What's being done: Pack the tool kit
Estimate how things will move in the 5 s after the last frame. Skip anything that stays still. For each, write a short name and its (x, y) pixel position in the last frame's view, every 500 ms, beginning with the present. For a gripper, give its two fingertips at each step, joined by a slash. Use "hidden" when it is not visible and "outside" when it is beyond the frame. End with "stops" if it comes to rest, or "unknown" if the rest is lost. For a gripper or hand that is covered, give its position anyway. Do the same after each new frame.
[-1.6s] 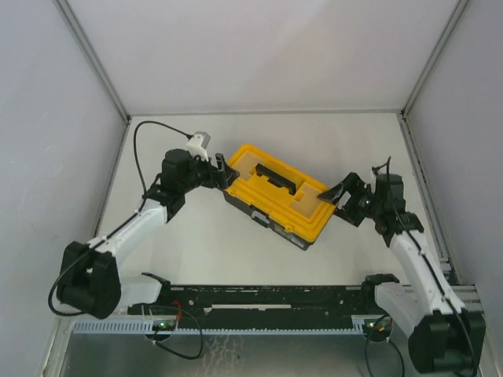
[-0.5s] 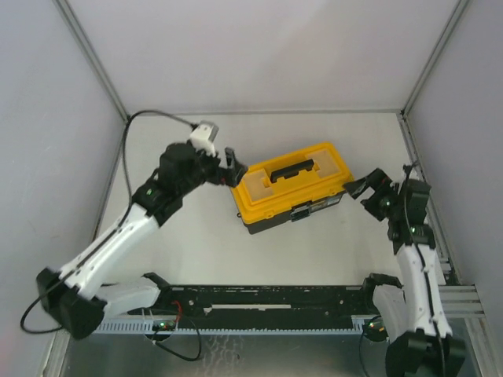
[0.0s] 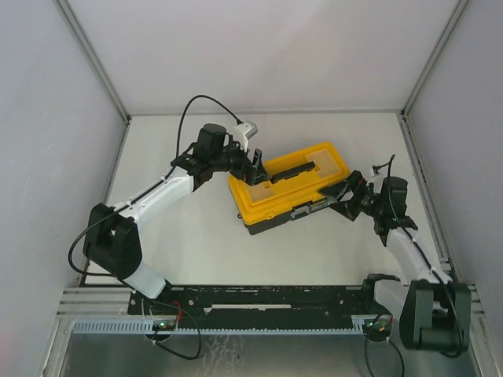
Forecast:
yellow and black toolbox: (290, 187) (285, 193) (280, 198) (278, 197) (276, 196) (275, 195) (274, 194) (269, 190) (265, 188) (263, 182) (263, 175)
robot's left gripper: (254, 167)/(270, 177) (243, 201)/(258, 214) (239, 201)/(257, 211) (239, 199)/(257, 209) (239, 199)/(257, 209) (239, 198)/(257, 207) (238, 197)/(256, 204) (231, 196)/(252, 201) (233, 189)/(255, 192) (234, 182)/(254, 183) (233, 172)/(250, 172)
robot's right gripper: (319, 191)/(329, 204) (309, 177)/(320, 186) (315, 199)/(319, 212) (306, 194)/(306, 207) (310, 200)/(311, 214) (303, 198)/(304, 211) (302, 197)/(303, 211) (294, 184)/(295, 197) (299, 168)/(299, 181) (293, 160)/(291, 172) (302, 160)/(300, 174)

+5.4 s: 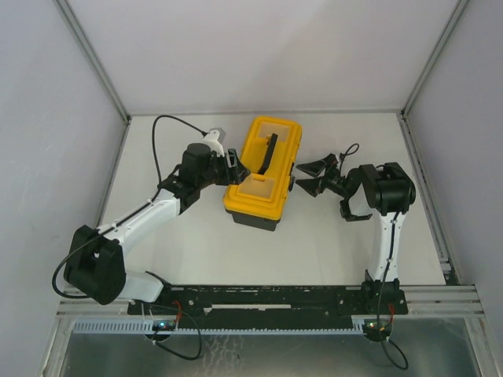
robot's right gripper: (298, 166)/(297, 180) (297, 168)/(298, 180) (291, 170)/(291, 183) (292, 172)/(293, 185) (295, 165)/(294, 176) (294, 169)/(294, 181) (292, 167)/(292, 180) (298, 168)/(298, 181) (295, 166)/(294, 176) (290, 164)/(289, 176) (290, 159)/(288, 172)

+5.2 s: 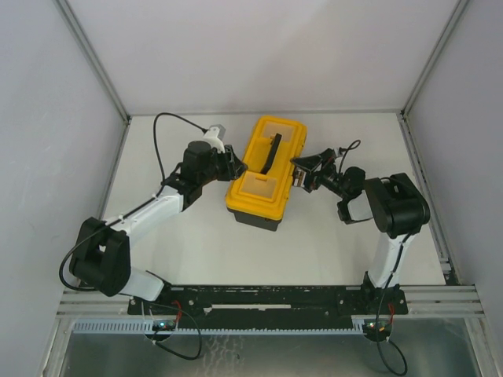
yellow and black toolbox: (266, 173) (269, 176) (268, 179) (268, 182) (271, 186) (273, 192) (273, 191) (272, 190) (269, 185) (267, 183) (264, 181)
robot's right gripper: (290, 160)/(290, 174) (293, 166)/(292, 180) (290, 169)/(288, 185) (288, 178)/(287, 192) (289, 186)/(288, 200) (288, 201)/(288, 214) (287, 202)/(288, 214) (287, 199)/(290, 206) (284, 195)/(289, 200) (280, 194)/(285, 197) (278, 192)/(284, 193)

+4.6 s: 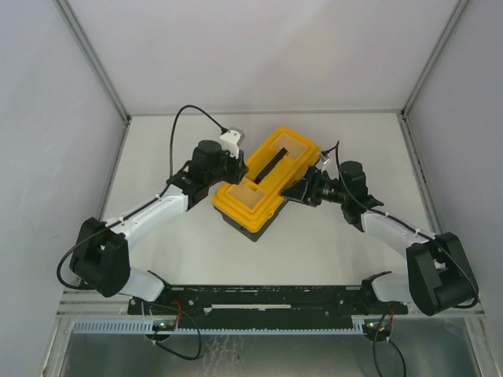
yellow and black toolbox: (266, 182) (264, 181) (262, 179) (261, 176) (264, 176) (274, 184) (282, 190) (283, 192) (283, 192) (284, 190) (276, 188)
robot's left gripper: (244, 169)/(249, 171) (243, 168)/(247, 169) (242, 167)/(246, 169) (241, 166)/(244, 168) (243, 166)/(245, 167) (250, 169)/(253, 170) (260, 175)/(263, 177) (241, 173)/(258, 180) (270, 173)/(289, 191) (281, 179)/(284, 181) (274, 175)/(278, 178)
robot's right gripper: (279, 194)/(285, 196) (278, 192)/(284, 193) (279, 190)/(285, 190) (284, 181)/(287, 182) (289, 174)/(289, 174) (282, 150)/(282, 150) (323, 158)/(324, 159) (330, 174)/(332, 176) (334, 192)/(337, 195) (325, 208)/(329, 212) (302, 208)/(303, 210)

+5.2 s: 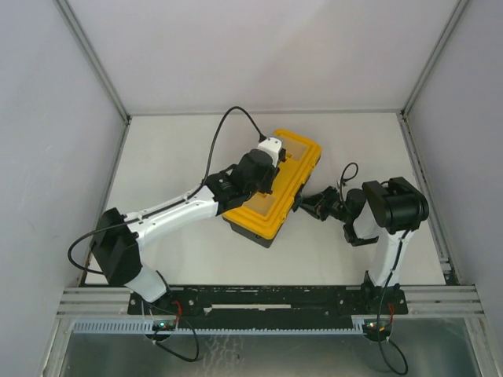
yellow and black toolbox: (272, 188) (265, 186) (261, 185) (254, 181) (245, 175) (245, 175) (246, 174) (249, 175) stops
robot's left gripper: (267, 175)/(272, 177) (261, 174)/(267, 175) (259, 173)/(264, 175) (251, 170)/(256, 171) (243, 164)/(248, 164) (242, 164)/(247, 164) (243, 163)/(248, 163) (247, 164)/(252, 164) stops
robot's right gripper: (298, 200)/(299, 202) (298, 192)/(298, 193) (293, 184)/(293, 190) (284, 169)/(284, 177) (272, 161)/(271, 169) (271, 164)/(269, 173) (271, 168)/(270, 178) (276, 170)/(275, 180) (281, 173)/(280, 181) (282, 159)/(280, 167) (281, 158)/(278, 165)

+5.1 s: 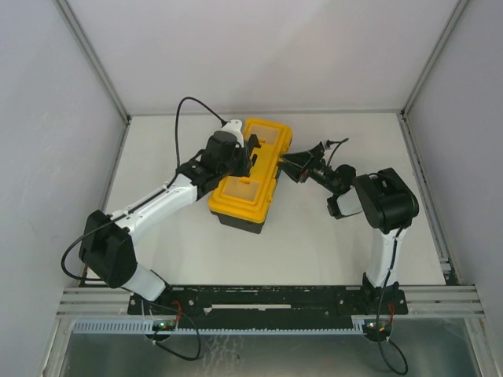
robot's right gripper: (280, 157)/(277, 163) (282, 155)/(280, 162) (298, 165)/(296, 173) (283, 170)/(282, 182) (281, 178)/(280, 185) (278, 185)/(278, 186) (290, 192)/(290, 192) (296, 179)/(296, 179) (294, 191)/(297, 198) (282, 181)/(283, 188) (279, 176)/(279, 184)

